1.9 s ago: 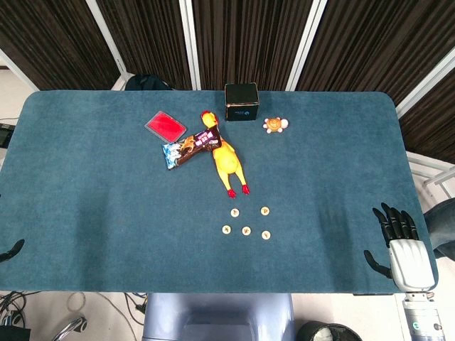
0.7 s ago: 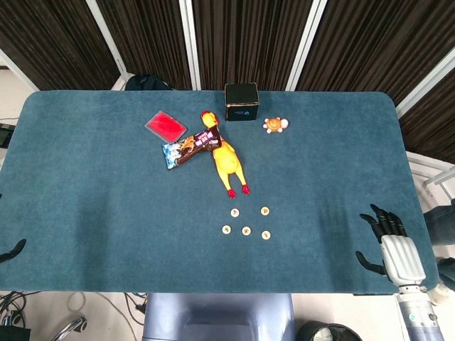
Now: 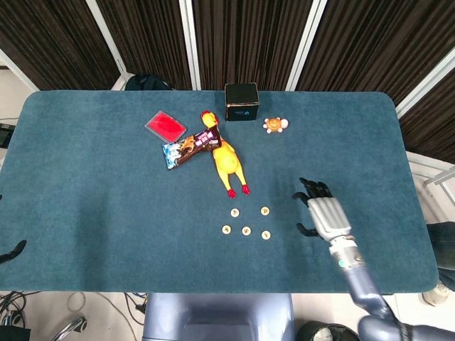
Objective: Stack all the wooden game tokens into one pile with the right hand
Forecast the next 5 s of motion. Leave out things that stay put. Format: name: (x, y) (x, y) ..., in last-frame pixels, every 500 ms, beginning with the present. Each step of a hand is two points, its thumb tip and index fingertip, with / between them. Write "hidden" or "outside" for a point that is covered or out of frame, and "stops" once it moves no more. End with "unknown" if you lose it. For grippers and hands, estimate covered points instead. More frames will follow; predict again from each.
round wooden game token: (235, 212) (235, 212) (235, 212) (235, 212) (235, 212) (235, 212) (235, 213) (239, 221) (244, 227) (246, 230) (246, 231)
right robot hand: (298, 224)/(293, 197) (262, 220)/(257, 197) (246, 218)/(242, 194) (238, 219)/(235, 199) (237, 219)/(234, 205) (236, 219)/(234, 207) (237, 219)/(234, 208) (240, 227)/(238, 215) (245, 233)/(242, 221) (247, 236)/(245, 224) (247, 236)/(244, 225)

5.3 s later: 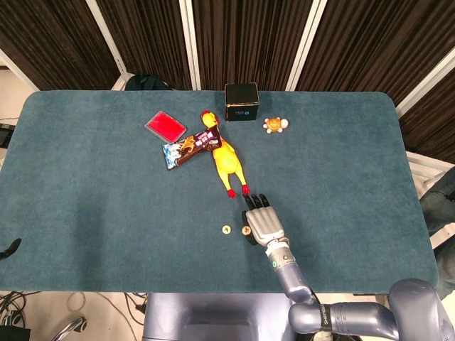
round wooden game token: (226, 229) (226, 229) (226, 229) (226, 229) (226, 229) (226, 229) (226, 229) (226, 229) (226, 228) (230, 226) (244, 226)
right robot hand: (247, 236)/(245, 224) (247, 236)/(245, 224) (248, 237)/(245, 224) (239, 235)/(234, 218) (232, 237)/(227, 221) (231, 237)/(227, 223) (230, 236)/(227, 224) (229, 235)/(226, 224) (228, 234)/(225, 223) (233, 232)/(230, 221) (245, 231)/(243, 220)

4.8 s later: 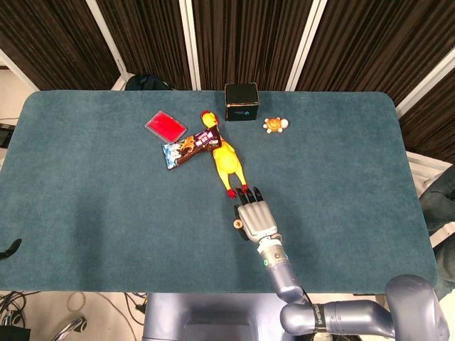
round wooden game token: (238, 224) (252, 229) (251, 231) (247, 231) stops
right robot hand: (240, 229)/(237, 218) (253, 234)/(251, 223) (253, 237)/(250, 225) (249, 236)/(246, 225) (249, 237)/(246, 225) (249, 237)/(246, 225) (249, 237)/(245, 223) (258, 228)/(254, 213) (272, 219)/(269, 202) (269, 219)/(265, 200) (264, 219)/(261, 203)

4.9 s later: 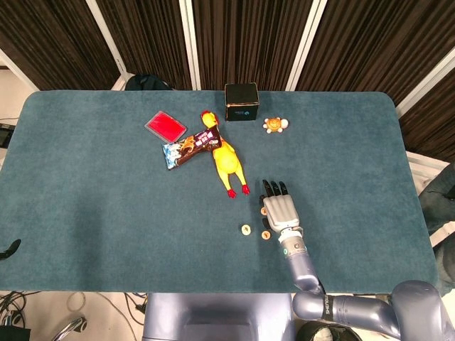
round wooden game token: (265, 211) (265, 211) (265, 211) (263, 210) (256, 214) (247, 223) (243, 226) stops
right robot hand: (264, 220)/(261, 203) (264, 218)/(262, 205) (265, 217)/(263, 205) (264, 215)/(262, 204) (258, 220)/(255, 209) (248, 229)/(244, 217) (245, 232)/(241, 220) (246, 233)/(242, 222) stops

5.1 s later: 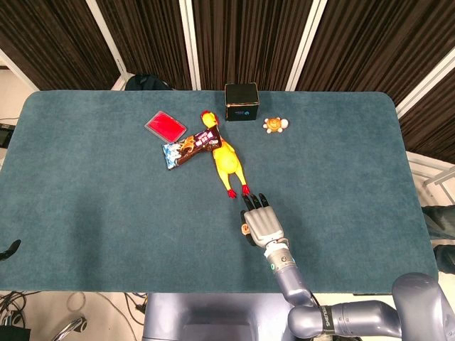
round wooden game token: hidden hidden (266, 235) (266, 235) (266, 235) (266, 235) (265, 234) (264, 234) (265, 228) (254, 227) (247, 227)
right robot hand: (247, 236)/(243, 222) (253, 235)/(249, 222) (265, 242)/(261, 226) (268, 242)/(264, 228) (269, 241)/(266, 229) (268, 241)/(266, 229) (267, 240)/(265, 229) (266, 239)/(264, 228) (267, 234)/(265, 222) (256, 233)/(253, 221) (249, 233)/(246, 222)

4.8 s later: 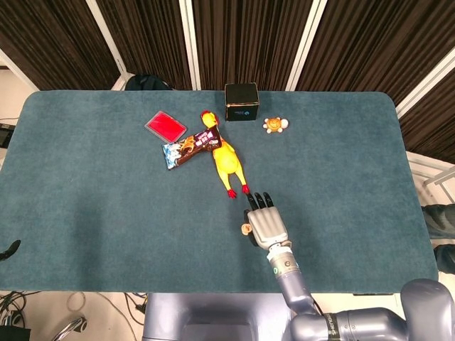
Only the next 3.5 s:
right robot hand: (250, 233)/(247, 222) (247, 233)/(244, 222) (250, 233)/(246, 222) (250, 234)/(246, 222) (250, 234)/(245, 221) (271, 225)/(268, 202) (301, 223)/(300, 191) (352, 244)/(355, 211)

